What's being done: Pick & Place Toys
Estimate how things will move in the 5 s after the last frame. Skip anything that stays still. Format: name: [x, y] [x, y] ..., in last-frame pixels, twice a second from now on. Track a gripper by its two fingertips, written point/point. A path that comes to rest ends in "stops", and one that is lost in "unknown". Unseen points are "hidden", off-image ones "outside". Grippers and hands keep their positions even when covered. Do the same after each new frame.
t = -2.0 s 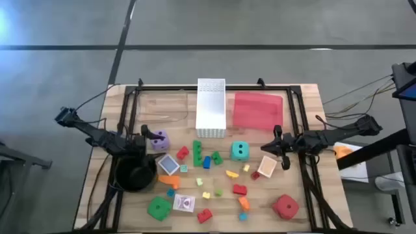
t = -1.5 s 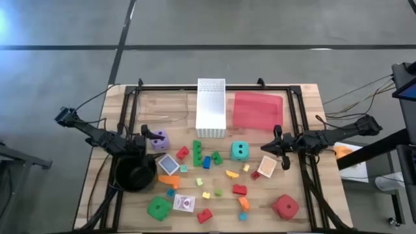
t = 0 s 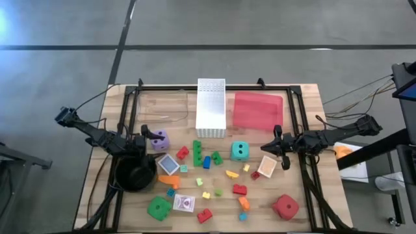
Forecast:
robot's left gripper: [165, 139]/[166, 154] [165, 139]/[166, 154] [165, 139]/[166, 154] [165, 137]/[166, 151] [164, 134]/[163, 147] [168, 135]/[169, 148] [177, 134]/[183, 147] [178, 136]/[186, 145] [179, 142]/[188, 151] [179, 143]/[187, 153] [179, 144]/[186, 156]
robot's right gripper: [261, 149]/[261, 148] [261, 149]/[261, 148] [261, 149]/[261, 148] [262, 141]/[262, 141] [265, 137]/[265, 136] stops

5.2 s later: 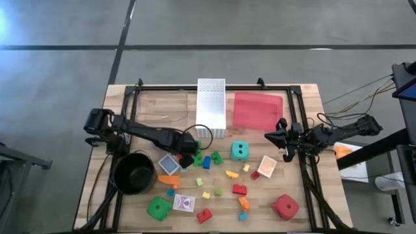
red notched toy block: [183, 153] hidden hidden hidden [177, 111] [173, 97] [172, 102] [168, 107] [165, 111] stops
robot's left gripper: [178, 144]/[186, 156] [178, 148]/[184, 159] [180, 152]/[183, 157] [178, 144]/[182, 149] [173, 111]/[179, 114] [165, 101]/[171, 104] [164, 103]/[170, 105] [162, 107]/[167, 109] [163, 112]/[168, 114] stops

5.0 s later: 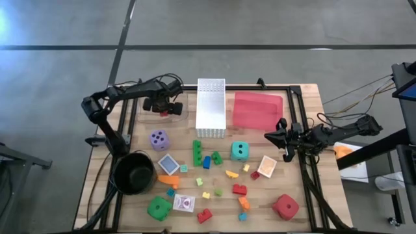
robot's left gripper: [162, 113]/[168, 114] [162, 115]/[167, 115] [162, 115]/[168, 116] [160, 114]/[172, 115] [159, 113]/[173, 115] [161, 110]/[174, 114] [162, 118]/[174, 126] [179, 146]/[181, 162] [184, 156]/[184, 169] [186, 160]/[185, 172] [185, 162]/[184, 175]

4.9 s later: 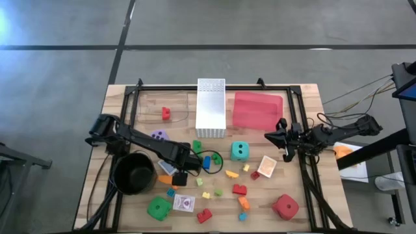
robot's left gripper: [185, 162]/[184, 174] [186, 163]/[184, 175] [184, 163]/[182, 175] [184, 166]/[183, 171] [184, 167]/[183, 172] [189, 148]/[188, 153] [176, 109]/[178, 114] [163, 96]/[167, 100] [159, 101]/[163, 104] [159, 106]/[163, 108] [161, 109]/[166, 111]

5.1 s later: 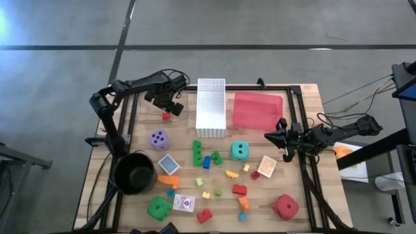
robot's left gripper: [162, 109]/[166, 111] [161, 109]/[165, 111] [160, 112]/[164, 114] [160, 111]/[166, 115] [157, 109]/[168, 116] [157, 109]/[168, 117] [160, 113]/[172, 121] [161, 119]/[175, 126] [159, 124]/[174, 126] [158, 131]/[174, 133] [153, 136]/[168, 136]

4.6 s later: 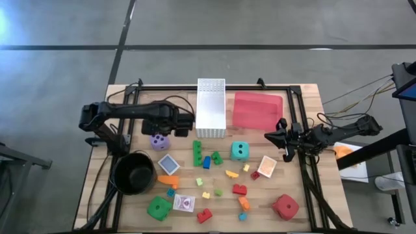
robot's left gripper: [158, 133]/[173, 133] [154, 136]/[169, 135] [155, 139]/[170, 135] [153, 141]/[169, 137] [153, 136]/[169, 133] [151, 136]/[167, 134] [148, 135]/[164, 136] [149, 134]/[165, 138] [149, 135]/[164, 139] [152, 136]/[162, 139] [154, 137]/[163, 141]

